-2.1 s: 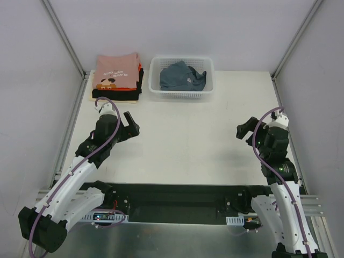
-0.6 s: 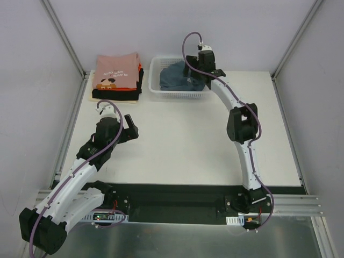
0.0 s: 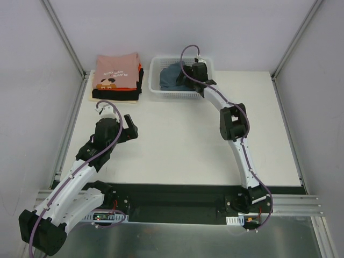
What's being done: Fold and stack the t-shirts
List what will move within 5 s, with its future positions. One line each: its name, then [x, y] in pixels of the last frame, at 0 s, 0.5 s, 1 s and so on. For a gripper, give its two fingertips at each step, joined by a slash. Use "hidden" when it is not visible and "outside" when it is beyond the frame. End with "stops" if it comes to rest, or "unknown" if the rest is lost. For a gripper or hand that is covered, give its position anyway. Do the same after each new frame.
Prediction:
blue t-shirt: [182, 78] [177, 77] [177, 77] [180, 69] [176, 69] [184, 86] [194, 112] [205, 135] [207, 137] stops
robot's left gripper: [117, 131]/[136, 127] [116, 132]/[135, 128] [117, 132]/[135, 128] [117, 132]/[135, 128] [118, 132]/[136, 128] [118, 132]/[136, 128] [119, 133]/[137, 129] [129, 137]/[147, 133] [150, 139]/[163, 134] [171, 137]/[173, 136] [168, 136]/[168, 136]
robot's right gripper: [177, 80]/[190, 84] [181, 80]/[181, 81] [182, 69]/[182, 69] [175, 38]/[176, 38] [177, 10]/[177, 10] [183, 13]/[184, 12] [209, 65]/[209, 65] [249, 111]/[265, 118] [241, 134]/[259, 143] [241, 147]/[259, 156] [246, 137]/[261, 147]

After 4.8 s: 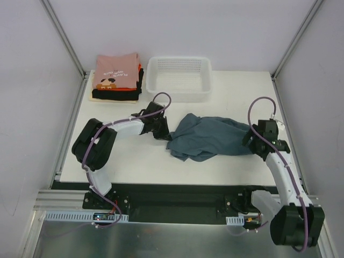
blue t-shirt: [208, 138] [202, 139] [194, 136] [186, 132] [200, 139] [199, 152] [198, 155] [198, 155] [198, 155] [197, 154] [194, 153]
robot's left gripper: [171, 138]/[172, 138] [163, 136]/[164, 136] [159, 132]/[159, 132] [145, 116]/[146, 116] [112, 105]/[113, 105] [143, 111]/[152, 111] [136, 132]/[153, 128] [138, 148]/[151, 143] [146, 132]/[152, 130] [145, 124]/[145, 124] [137, 108]/[153, 112]
robot's right gripper: [246, 143]/[263, 154] [241, 133]/[254, 142] [238, 136]/[238, 136] [249, 105]/[249, 105] [297, 98]/[297, 98] [255, 100]/[255, 100] [236, 115]/[253, 122] [223, 143]/[238, 150] [222, 145]/[237, 152] stops

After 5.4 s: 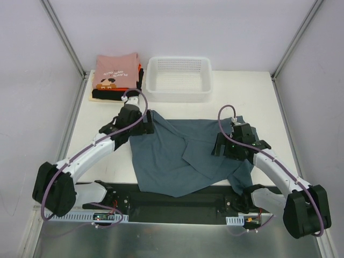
blue t-shirt: [191, 153] [191, 152] [189, 141] [187, 137] [187, 137] [187, 137] [189, 136] [190, 136] stops
robot's left gripper: [136, 128]/[154, 127] [146, 154]/[163, 152] [143, 136]/[159, 130] [142, 127]/[158, 122] [132, 155]/[148, 148] [136, 170]/[143, 167] [142, 158]/[142, 158] [147, 148]/[159, 144] [143, 155]/[160, 149] [160, 150]/[176, 145] [165, 138]/[182, 133]
robot's right gripper: [212, 153]/[229, 157] [211, 151]/[228, 157] [211, 145]/[228, 150] [224, 142]/[241, 149] [225, 145]/[242, 150] [224, 146]/[241, 152] stops

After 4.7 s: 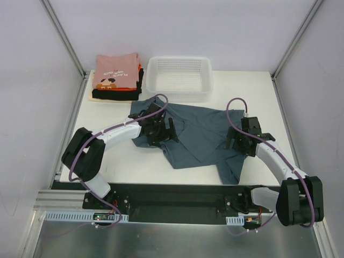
blue t-shirt: [192, 135] [191, 135] [191, 135] [191, 135] [191, 135] [193, 134] [193, 133] [193, 133] [193, 133] [193, 132] [194, 125]
robot's left gripper: [162, 146]/[178, 141] [163, 139]/[180, 134] [158, 140]/[171, 137] [158, 137]/[168, 135] [163, 136]/[164, 135] [146, 137]/[146, 137] [137, 144]/[138, 144] [136, 145]/[137, 145] [136, 145]/[137, 145] [136, 144]/[136, 144] [129, 119]/[130, 118]
robot's right gripper: [225, 147]/[243, 152] [225, 148]/[243, 153] [225, 148]/[242, 153] [225, 149]/[243, 153] [225, 149]/[243, 153] [225, 151]/[243, 155] [222, 163]/[238, 165] [228, 162]/[240, 164] [235, 162]/[237, 162] [236, 155]/[236, 155] [265, 124]/[265, 124]

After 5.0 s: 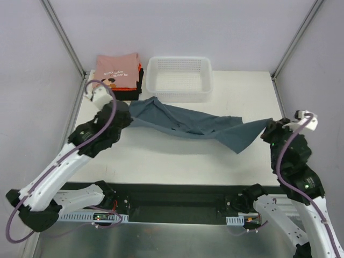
blue t-shirt: [195, 124] [207, 127] [197, 138] [188, 147] [187, 147] [186, 150] [185, 153] [184, 155] [184, 156] [184, 155] [186, 152]
robot's left gripper: [125, 112]/[125, 112] [84, 84]/[84, 84] [57, 84]/[57, 84] [121, 73]/[122, 73] [137, 101]/[137, 101] [133, 108]/[134, 108] [131, 122]/[132, 121] [128, 129]/[130, 129] [124, 132]/[142, 125] [136, 133]/[152, 127] [136, 129]/[152, 123]
robot's right gripper: [271, 120]/[271, 120] outside outside [284, 63]/[284, 63] [249, 92]/[249, 92] [252, 103]/[252, 103] [256, 126]/[256, 126] [252, 151]/[253, 152] [238, 152]/[258, 160] [228, 141]/[245, 148] [228, 126]/[242, 135]

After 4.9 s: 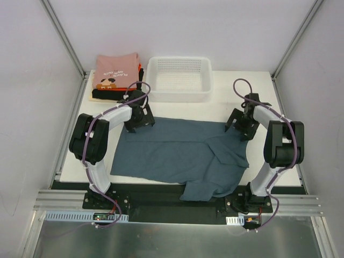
robot's left gripper: [136, 131]/[152, 125] [132, 129]/[149, 122] [129, 135]/[137, 131] [129, 140]/[134, 137] [130, 139]/[133, 137] [130, 137]/[134, 135] [132, 136]/[133, 135] [132, 136]/[132, 135] [131, 114]/[131, 113] [129, 93]/[129, 93] [121, 118]/[122, 118]
robot's right gripper: [227, 131]/[242, 139] [229, 117]/[244, 125] [230, 132]/[246, 140] [231, 129]/[247, 137] [231, 129]/[247, 137] [231, 130]/[247, 138] [232, 131]/[248, 139] [232, 131]/[248, 139] [228, 133]/[243, 140] [221, 135]/[236, 142] [220, 135]/[235, 142]

